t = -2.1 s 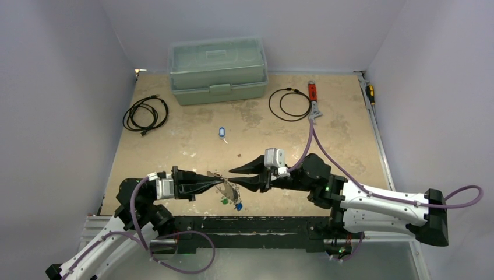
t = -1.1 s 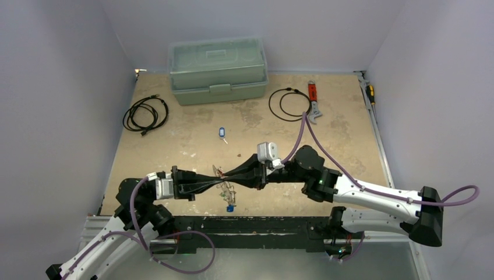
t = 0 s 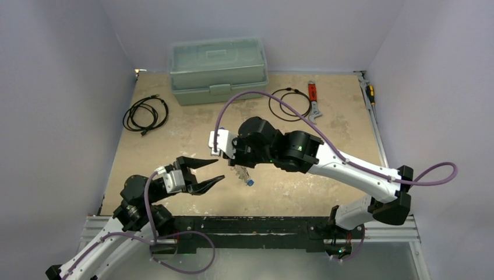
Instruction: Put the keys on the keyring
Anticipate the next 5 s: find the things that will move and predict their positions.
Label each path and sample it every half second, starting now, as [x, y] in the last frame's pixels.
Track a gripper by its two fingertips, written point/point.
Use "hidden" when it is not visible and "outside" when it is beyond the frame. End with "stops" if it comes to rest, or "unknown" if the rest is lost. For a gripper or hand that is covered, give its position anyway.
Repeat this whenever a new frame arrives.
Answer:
large metal keyring plate: [240, 170] [235, 184] [237, 183] [240, 181] [225, 186] [225, 182] [221, 185] stops
blue-headed key: [250, 183] [242, 201] [246, 195] [256, 188] [234, 206] [238, 201] [234, 207] [231, 207] [227, 209] stops
green-headed key: [243, 178] [231, 194] [237, 192] [249, 188] [223, 199] [231, 192] [216, 204] [215, 202] [213, 205] [216, 203] [215, 202]
robot's left gripper: [219, 160]/[224, 175] [226, 163]/[229, 174] [230, 170]/[231, 175] [230, 173]/[230, 175] [226, 173]/[226, 175] [222, 174]/[222, 175] stops
robot's right gripper: [232, 155]/[232, 155] [232, 166]/[232, 166] [230, 173]/[230, 173] [229, 174]/[229, 170] [243, 163]/[246, 147] [234, 170]/[234, 164] [228, 174]/[226, 165] [228, 172]/[226, 164] [227, 175]/[225, 167] stops

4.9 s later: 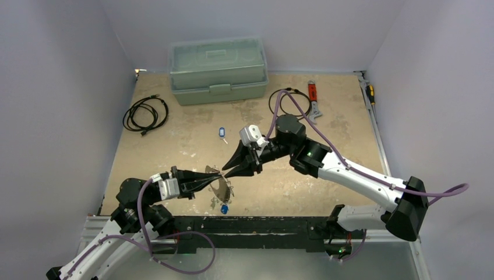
large metal keyring plate: [218, 184] [220, 182] [221, 182] [219, 182] [223, 178] [224, 178] [226, 178] [229, 178] [234, 179] stops
blue-headed key: [225, 209] [230, 203] [231, 204] [222, 206] [234, 198] [235, 198] [236, 197] [238, 197] [241, 196] [242, 194] [237, 196]
green-headed key: [214, 203] [221, 194] [223, 195] [214, 198] [227, 187] [228, 189] [228, 191] [230, 193] [233, 194] [236, 190] [233, 190]
robot's left gripper: [221, 173]/[221, 174] [220, 172]/[220, 173] [220, 172]/[220, 173] [219, 171]/[220, 172] [219, 170]/[219, 171] [215, 161]/[220, 176] stops
robot's right gripper: [224, 175]/[223, 169] [224, 175]/[222, 170] [223, 174]/[221, 169] [221, 173]/[220, 170] [220, 171]/[220, 171] [223, 168]/[223, 168] [228, 159]/[228, 159] [230, 156]/[230, 156] [227, 156]/[227, 156] [231, 168]/[231, 168] [230, 167]/[230, 167]

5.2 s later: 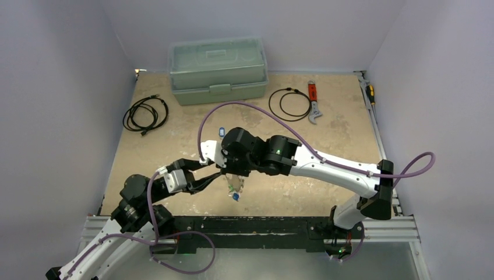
large metal keyring plate: [233, 177] [238, 176] [236, 181] [235, 182] [232, 184] [226, 180] [224, 181] [222, 181] stops
green-headed key: [232, 190] [238, 184] [234, 196] [233, 193] [233, 195] [229, 190] [227, 193] [224, 196] stops
robot's left gripper: [218, 161]/[222, 171] [222, 163]/[225, 172] [227, 166]/[229, 172] [229, 170]/[229, 172] [226, 171]/[226, 173] [221, 171]/[222, 172] [218, 171]/[219, 173] stops
robot's right gripper: [231, 165]/[231, 165] [233, 164]/[233, 164] [231, 168]/[231, 168] [229, 170]/[229, 170] [226, 173]/[226, 163] [232, 176]/[233, 165] [226, 174]/[225, 165] [224, 176]/[223, 169] [220, 175]/[220, 170] stops

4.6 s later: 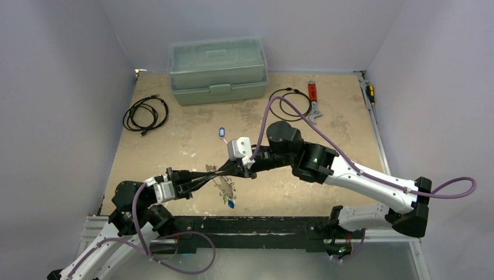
large metal keyring plate: [221, 182] [219, 182] [226, 177] [231, 175] [233, 178] [234, 178] [229, 180] [231, 182] stops
blue-headed key: [231, 204] [230, 203] [235, 197] [239, 193] [240, 197] [239, 194] [229, 200] [234, 203] [239, 205] [232, 206] [232, 206]
green-headed key: [225, 199] [218, 197] [226, 194] [231, 189] [233, 192] [234, 188] [226, 186] [230, 190] [240, 198] [236, 201] [229, 201]
robot's left gripper: [217, 171]/[218, 173] [217, 171]/[217, 172] [215, 163]/[219, 174] [222, 164]/[225, 174] [225, 167]/[225, 169] [226, 167]/[226, 169] [227, 168]/[227, 169] [226, 166]/[227, 171] stops
robot's right gripper: [218, 173]/[218, 171] [217, 172]/[217, 172] [223, 167]/[223, 167] [227, 160]/[227, 160] [228, 165]/[228, 165] [228, 166]/[228, 166] [225, 167]/[225, 167] stops

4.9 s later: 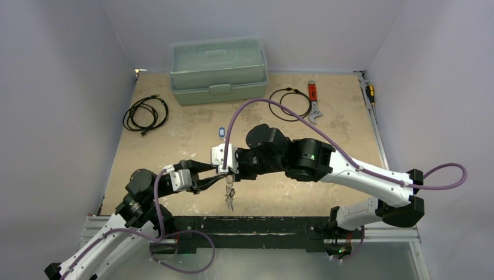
large metal keyring plate: [229, 185] [230, 185] [230, 186] [229, 188] [226, 186] [223, 182] [222, 182] [222, 181] [222, 182] [230, 179] [239, 176]
blue-headed key: [231, 206] [236, 207] [238, 207] [233, 207] [232, 209] [230, 206] [229, 208] [229, 205] [230, 207] [238, 204] [247, 201]
green-headed key: [228, 201] [232, 202] [232, 199] [228, 198] [228, 203] [226, 200] [225, 198] [224, 199] [226, 201] [233, 199] [242, 195]
robot's left gripper: [224, 166]/[226, 173] [224, 166]/[226, 175] [225, 172]/[226, 175] [224, 175]/[224, 176] [220, 173]/[221, 175] [218, 173]/[219, 174] [217, 174]/[218, 175] [217, 174]/[217, 175] [217, 173]/[217, 174] [216, 168]/[218, 176] [212, 156]/[220, 179]
robot's right gripper: [225, 170]/[225, 170] [224, 173]/[224, 173] [223, 175]/[223, 175] [221, 176]/[221, 176] [219, 182]/[217, 168] [225, 178]/[224, 168] [222, 174]/[221, 166] [219, 174]/[219, 170] [218, 174]/[218, 173] [219, 175]/[219, 175] [228, 174]/[228, 174]

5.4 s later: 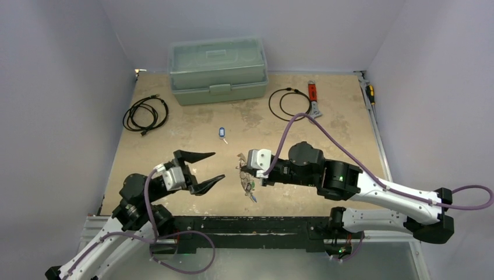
blue-headed key: [253, 198] [253, 197] [252, 196] [252, 195] [246, 196] [248, 195] [238, 194] [239, 193] [242, 196] stops
green-headed key: [249, 192] [259, 185] [261, 184] [264, 183] [249, 189] [255, 186] [248, 187] [253, 190] stops
robot's left gripper: [216, 153]/[224, 174] [221, 142]/[237, 151] [212, 128]/[232, 134] [209, 121]/[221, 124] [212, 126]/[219, 125] [216, 128]/[224, 127] [217, 129]/[222, 128] [218, 131]/[222, 131] stops
robot's right gripper: [241, 168]/[241, 168] [249, 165]/[249, 165] stops

